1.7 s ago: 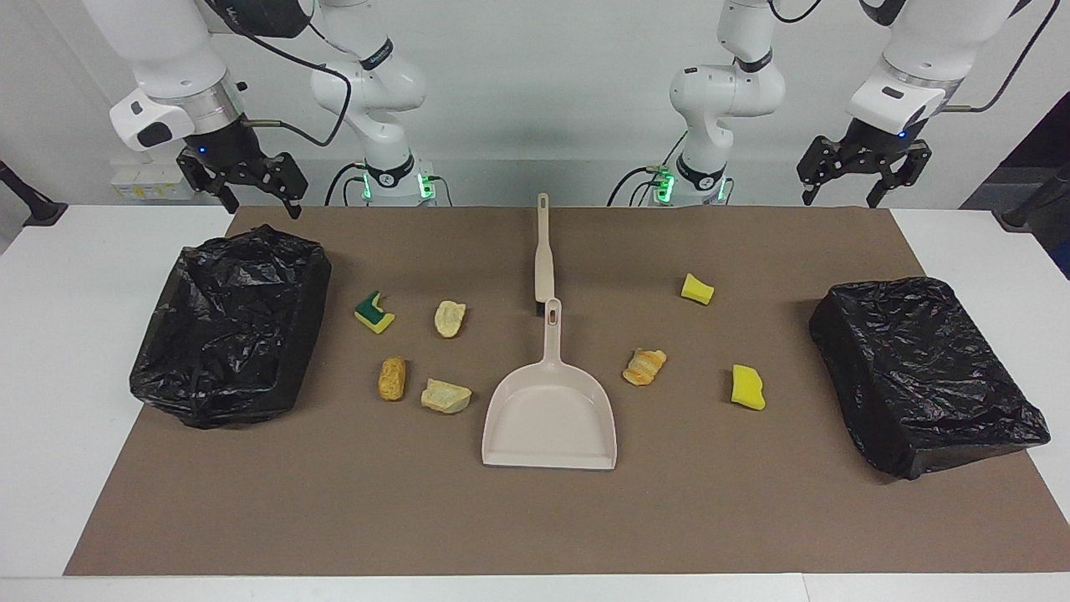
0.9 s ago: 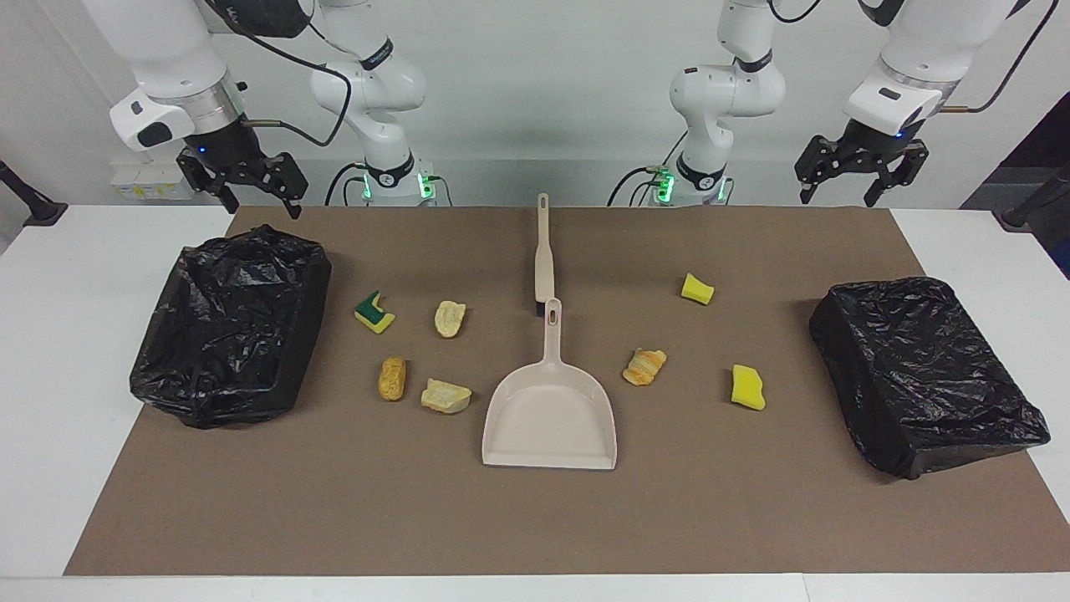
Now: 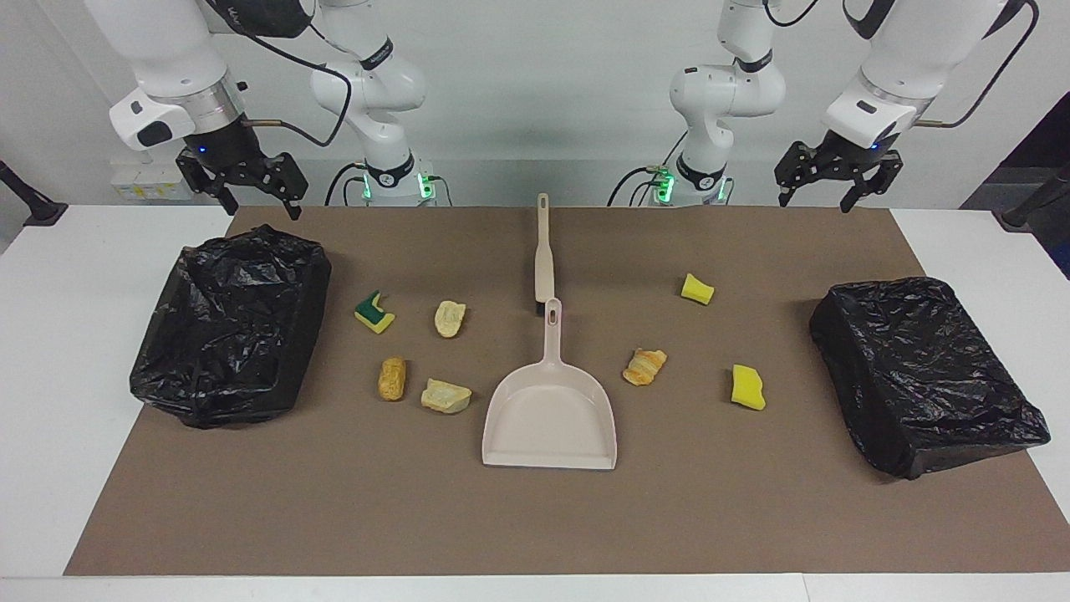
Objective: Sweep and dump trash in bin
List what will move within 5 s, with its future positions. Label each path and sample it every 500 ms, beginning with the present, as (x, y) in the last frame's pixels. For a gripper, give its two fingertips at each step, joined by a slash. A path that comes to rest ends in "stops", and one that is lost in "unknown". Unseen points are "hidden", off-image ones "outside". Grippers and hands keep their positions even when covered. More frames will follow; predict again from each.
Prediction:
beige dustpan: (550, 406) (550, 406) (550, 406) (550, 406) (550, 406) (538, 406) (517, 405) (476, 372) (433, 340) (477, 325) (527, 318)
beige hand brush: (543, 258) (543, 258) (543, 258) (543, 258) (543, 258) (544, 257) (545, 256) (553, 260) (589, 272) (677, 305) (750, 335)
robot's left gripper: (786, 203)/(843, 208) (703, 240)/(756, 251) (617, 230)/(662, 242) (559, 222)/(599, 231) (539, 216)/(577, 227) (529, 218)/(566, 229) (532, 224)/(549, 230) (537, 226)/(548, 230) (585, 231)/(597, 231) (667, 259)/(681, 258) (737, 281)/(751, 281)
robot's right gripper: (236, 212)/(294, 216) (289, 241)/(342, 248) (422, 312)/(471, 324) (509, 324)/(556, 333) (531, 345)/(577, 350) (541, 349)/(557, 351) (511, 342)/(528, 343) (405, 319)/(422, 311) (362, 308)/(373, 293) (407, 314)/(411, 299) (469, 310)/(472, 297)

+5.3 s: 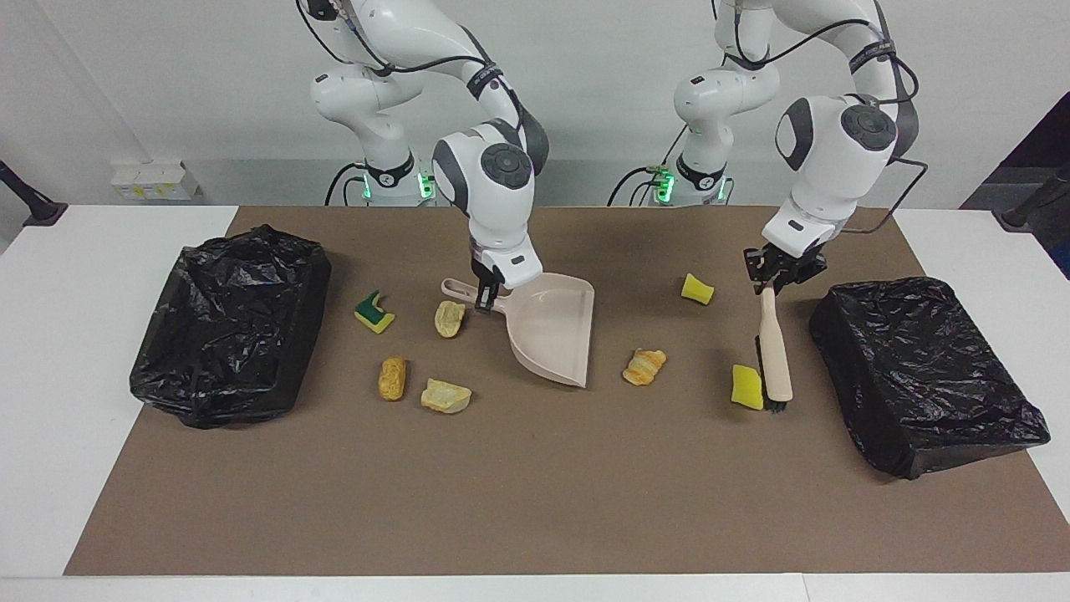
beige hand brush: (772, 346) (782, 374) (763, 381) (692, 360) (624, 331) (598, 311) (671, 294) (724, 275) (721, 259) (678, 272) (626, 285)
yellow sponge piece: (747, 386) (747, 386) (738, 385) (668, 359) (599, 328) (562, 309) stops
small yellow sponge piece: (697, 289) (697, 289) (697, 289) (697, 289) (697, 289) (697, 289) (697, 289) (697, 289) (697, 289) (664, 295) (611, 305)
orange croissant piece: (644, 366) (644, 366) (644, 366) (625, 362) (581, 351) (550, 341) stops
robot's left gripper: (758, 292)/(772, 293) (766, 322)/(780, 322) (751, 329)/(764, 331) (694, 315)/(707, 317) (611, 278)/(623, 282) (593, 265)/(605, 266) (648, 245)/(661, 243) (682, 242)/(692, 235) (679, 228)/(688, 221) (641, 239)/(651, 233) (592, 247)/(603, 244)

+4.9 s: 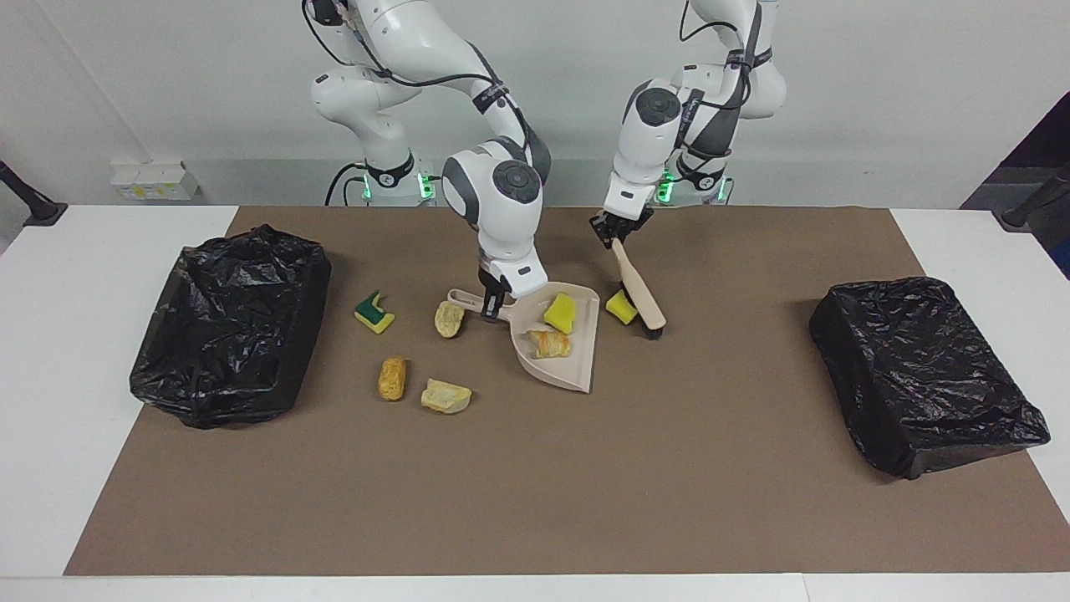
beige dustpan: (547, 331) (547, 331) (547, 331) (523, 326) (472, 315) (347, 294) (214, 290) (194, 299) (191, 290) (237, 256) (391, 319)
beige hand brush: (637, 286) (578, 279) (602, 290) (618, 291) (611, 281) (570, 258) (556, 252) stops
yellow sponge piece: (560, 311) (545, 314) (545, 316) (520, 310) (470, 297) (349, 276) (223, 274) (233, 298) (272, 319) stops
small yellow sponge piece: (622, 306) (562, 303) (563, 306) (542, 299) (497, 286) (381, 264) (254, 263) (254, 284) (282, 295) stops
orange croissant piece: (550, 343) (550, 344) (550, 344) (525, 341) (473, 330) (347, 311) (224, 309) (230, 332) (261, 354) stops
robot's left gripper: (605, 247)/(615, 244) (559, 238)/(570, 237) (579, 249)/(589, 247) (603, 254)/(614, 251) (589, 240)/(600, 238) (549, 216)/(560, 216) (539, 217)/(550, 217) (536, 220)/(559, 220) (579, 241)/(620, 236) (647, 240)/(692, 240) (715, 225)/(767, 230)
robot's right gripper: (490, 322)/(494, 309) (490, 322)/(494, 309) (490, 322)/(494, 309) (474, 322)/(478, 309) (417, 304)/(424, 290) (272, 277)/(282, 261) (114, 271)/(124, 255) (121, 278)/(131, 263) (107, 260)/(118, 245) (146, 217)/(159, 204) (325, 273)/(340, 263)

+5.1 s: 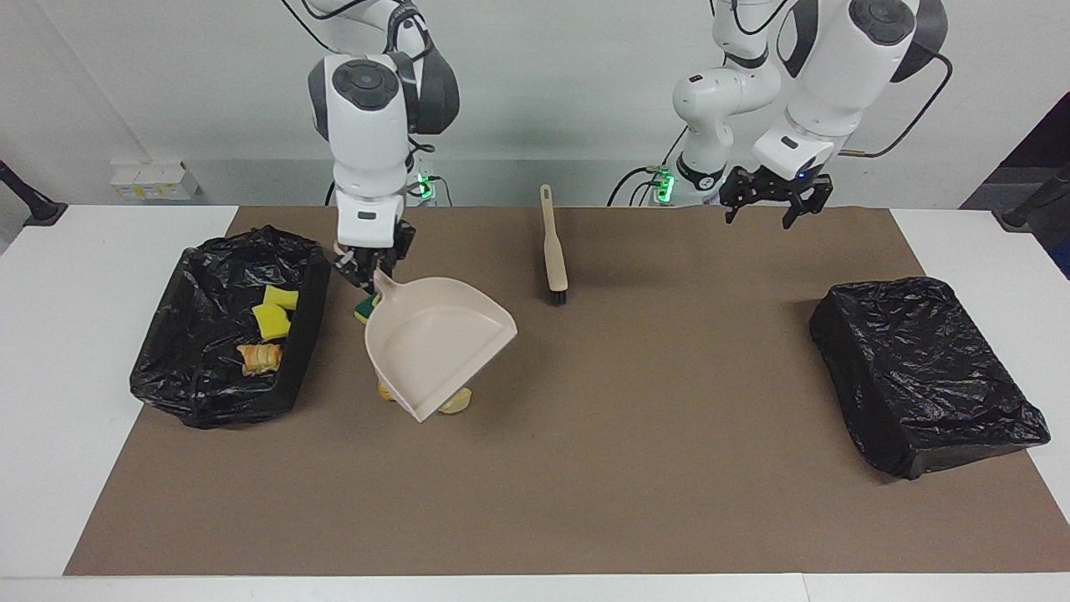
beige dustpan: (431, 336) (530, 376) (581, 389) (579, 394) (566, 401) stops
robot's left gripper: (729, 221)/(782, 225) (781, 216)/(837, 219) (782, 216)/(839, 219) (789, 201)/(847, 206) (793, 205)/(852, 209) (773, 237)/(830, 242) (712, 265)/(766, 273) (624, 301)/(674, 307) (553, 313)/(600, 317) (527, 323)/(569, 323) (538, 332)/(568, 331)
robot's right gripper: (366, 290)/(381, 280) (497, 324)/(514, 319) (570, 331)/(586, 330) (566, 335)/(582, 334) (552, 344)/(568, 344) (540, 339)/(582, 336) (524, 249)/(572, 244) (533, 201)/(573, 196) (529, 206)/(567, 202) (541, 209)/(560, 206) (541, 212)/(551, 211)

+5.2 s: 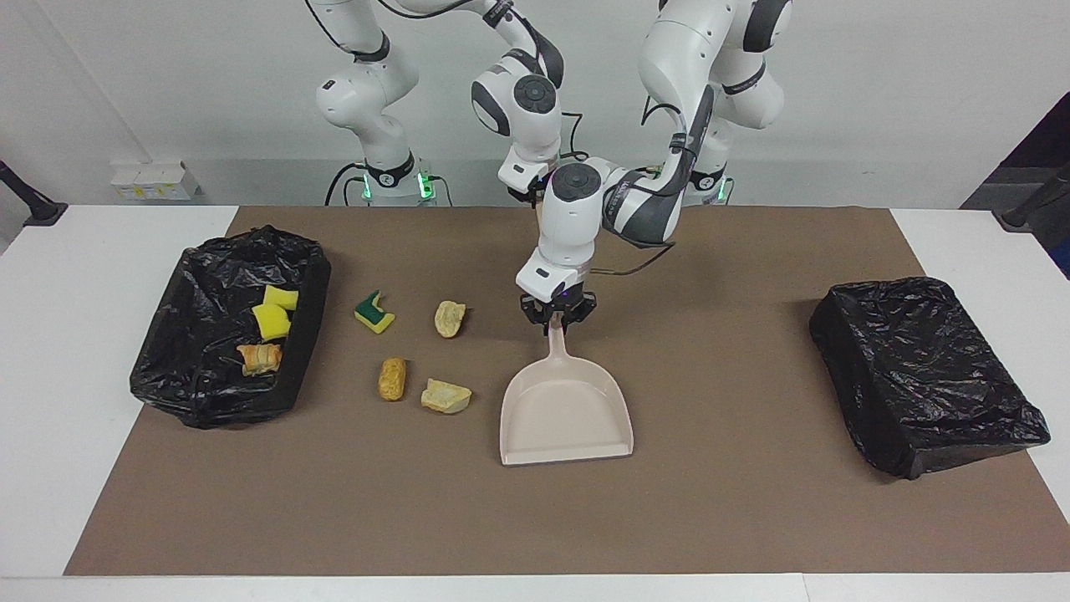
beige dustpan: (565, 401) (594, 405) (610, 400) (608, 380) (593, 352) (562, 330) (559, 332) (564, 340) (579, 353) (588, 355) (562, 332)
beige hand brush: (547, 244) (506, 218) (442, 237) (366, 298) (373, 350) (442, 358) (492, 346) (508, 329) (444, 305) (383, 305) (382, 302)
golden brown nugget: (391, 378) (391, 378) (391, 378) (391, 378) (401, 377) (463, 365) (532, 350) (581, 344) (586, 358) (596, 359) (567, 338)
pale yellow bread chunk: (445, 396) (445, 396) (445, 396) (445, 396) (445, 396) (485, 402) (515, 404) (531, 412) (525, 435) stops
robot's left gripper: (544, 333)/(561, 332) (589, 333)/(605, 334) (642, 326)/(657, 333) (667, 326)/(677, 338) (667, 316)/(674, 329) (627, 303)/(630, 316) (621, 300)/(625, 312) (627, 313)/(633, 325) (644, 318)/(650, 330) (653, 318)/(659, 331) (622, 302)/(627, 314)
robot's right gripper: (534, 206)/(545, 204) (496, 171)/(507, 170) (436, 183)/(449, 183) (350, 246)/(363, 246) (338, 303)/(351, 302) (418, 311)/(430, 308) (464, 304)/(476, 300) (501, 281)/(513, 277) (416, 259)/(429, 257) (364, 250)/(377, 250) (364, 250)/(376, 250)

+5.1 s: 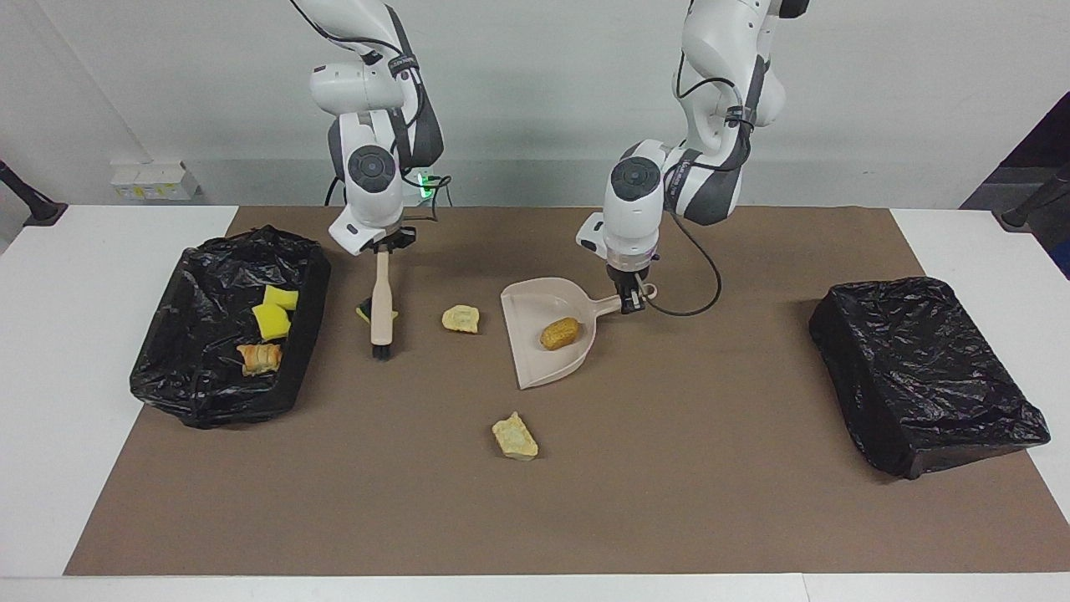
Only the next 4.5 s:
beige dustpan: (555, 326) (555, 325) (556, 323) (557, 323) (557, 323) (583, 352) (590, 364) stops
beige hand brush: (381, 301) (472, 303) (517, 301) (476, 309) (455, 357) (469, 388) (465, 411) (464, 430) (514, 413) (549, 370)
green and yellow sponge: (376, 311) (465, 314) (526, 321) (535, 321) (535, 321) (563, 350) (572, 364) (577, 375) (577, 373) (578, 361)
pale bread slice: (461, 318) (509, 316) (555, 304) (566, 299) (567, 301) (590, 323) (592, 337) (590, 348) stops
golden brown nugget: (560, 333) (560, 330) (565, 331) (567, 331) (568, 331) (599, 356) (607, 365) stops
pale yellow bread chunk: (515, 436) (518, 436) (518, 436) (518, 436) (518, 436) (518, 436) (517, 436) (519, 434) (544, 413) (571, 376)
robot's left gripper: (621, 301)/(626, 313) (621, 299)/(626, 311) (623, 300)/(627, 312) (623, 301)/(628, 312) (624, 301)/(628, 313) (651, 311)/(658, 323) (648, 317)/(658, 328) (648, 318)/(658, 328) (647, 319)/(657, 330) (644, 325)/(654, 336)
robot's right gripper: (380, 252)/(392, 252) (472, 260)/(484, 258) (515, 258)/(527, 255) (451, 263)/(463, 259) (400, 323)/(412, 316) (409, 354)/(419, 346) (417, 368)/(427, 360) (401, 398)/(412, 390) (458, 379)/(468, 371) (505, 328)/(515, 321)

